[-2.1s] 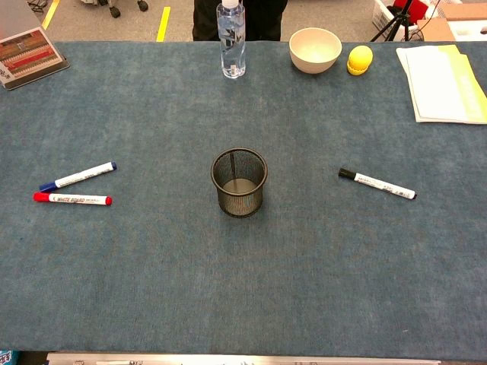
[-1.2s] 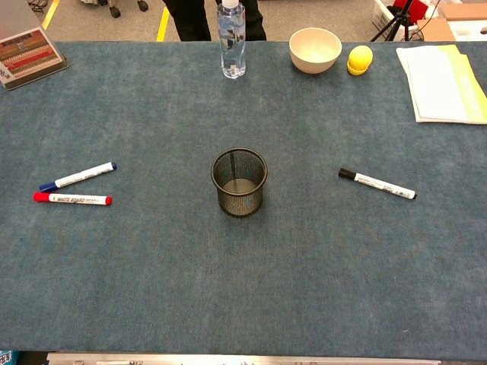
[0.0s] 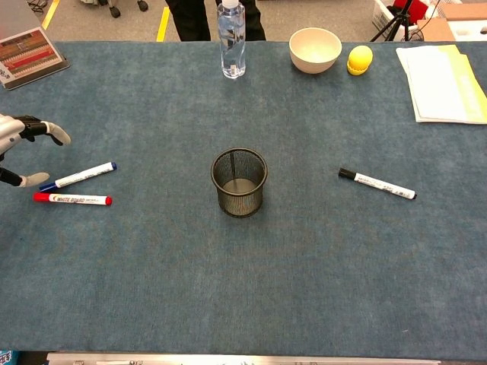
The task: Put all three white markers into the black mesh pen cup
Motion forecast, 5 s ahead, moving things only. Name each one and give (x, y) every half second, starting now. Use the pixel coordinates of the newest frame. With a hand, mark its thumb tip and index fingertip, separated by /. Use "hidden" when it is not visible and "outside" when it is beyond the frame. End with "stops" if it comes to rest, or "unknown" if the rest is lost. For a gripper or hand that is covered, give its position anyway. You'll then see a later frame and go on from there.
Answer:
white marker with blue cap: (78, 177) (78, 177) (78, 177) (78, 177) (78, 177) (78, 178) (78, 178) (79, 176) (80, 171) (81, 170) (79, 160)
left robot hand: (48, 176)/(68, 143) (55, 184)/(76, 154) (71, 184)/(92, 154) (89, 179)/(101, 160) (96, 178)/(107, 160) (99, 179)/(108, 162) (102, 179)/(108, 165) (103, 179)/(107, 167) (104, 179)/(108, 167) (104, 179)/(108, 167) (99, 165)/(102, 154)

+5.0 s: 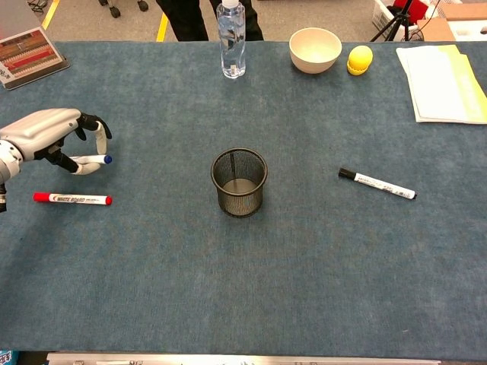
white marker with blue cap: (79, 160) (109, 148) (160, 144) (209, 140) (245, 142) (252, 156) (247, 176) stops
left robot hand: (99, 165)/(102, 154) (121, 147)/(124, 133) (170, 140)/(175, 123) (222, 132)/(227, 115) (260, 133)/(264, 116) (267, 141)/(276, 123) (240, 148)/(255, 132) (168, 151)/(179, 141) (103, 173)/(116, 163) (95, 189)/(109, 177) (91, 198)/(107, 183)

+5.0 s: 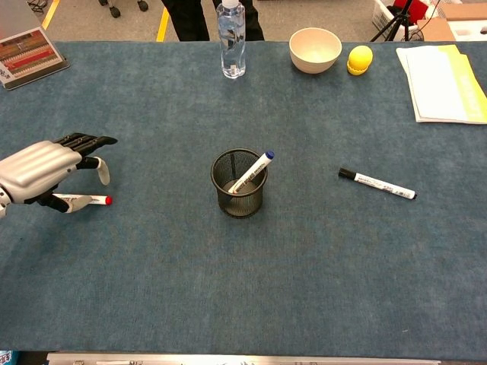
white marker with red cap: (72, 199) (72, 199) (72, 199) (74, 195) (77, 193) (78, 183) (97, 167) (132, 148) (171, 137) (205, 137) (237, 144)
left robot hand: (91, 198)/(107, 183) (89, 202)/(100, 191) (94, 203)/(104, 194) (96, 203)/(104, 195) (99, 202)/(107, 194) (95, 188)/(102, 179) (94, 161)/(102, 150) (118, 134)/(127, 121) (157, 120)/(166, 107) (195, 120)/(204, 106) (230, 126)/(238, 112)

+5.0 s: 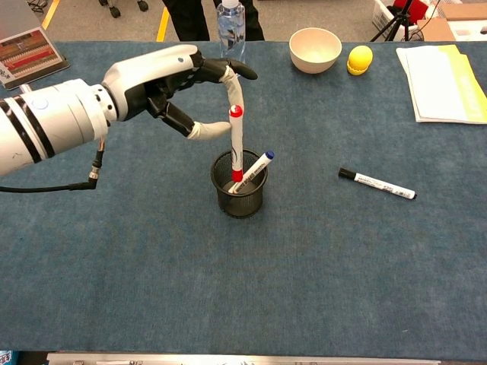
white marker with red cap: (237, 144) (228, 167) (232, 176) stops
left robot hand: (230, 126)/(238, 112) (218, 135)/(237, 116) (157, 120)/(182, 90) (72, 109)/(91, 75) outside outside outside outside outside outside outside
right robot hand: outside outside outside outside (465, 133)/(459, 117) (440, 155)/(434, 136) (405, 167)/(398, 148) (377, 176)/(372, 160) (362, 187)/(364, 166) (353, 192)/(358, 161) (351, 201)/(349, 162)

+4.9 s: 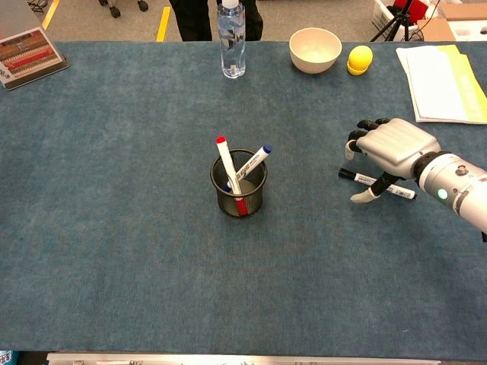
white marker with black cap: (377, 184) (377, 190) (377, 193) (377, 194) (377, 194) (378, 193) (378, 191) (375, 186) (362, 167) (320, 138) (263, 138)
right robot hand: (352, 198)/(349, 158) (349, 214)/(348, 177) (358, 202)/(354, 181) (363, 193)/(358, 183) (365, 198)/(360, 186) (367, 199)/(361, 187) (366, 197)/(361, 188) (364, 192)/(359, 184) (355, 169)/(350, 158) (323, 140)/(316, 122) (267, 139)/(259, 113)

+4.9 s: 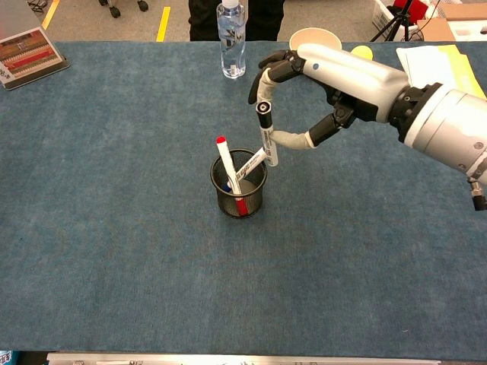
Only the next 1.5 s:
white marker with black cap: (268, 135) (246, 152) (231, 171) (230, 183)
right robot hand: (272, 135)/(263, 109) (249, 153)/(240, 131) (239, 160)/(219, 124) (246, 154)/(209, 94)

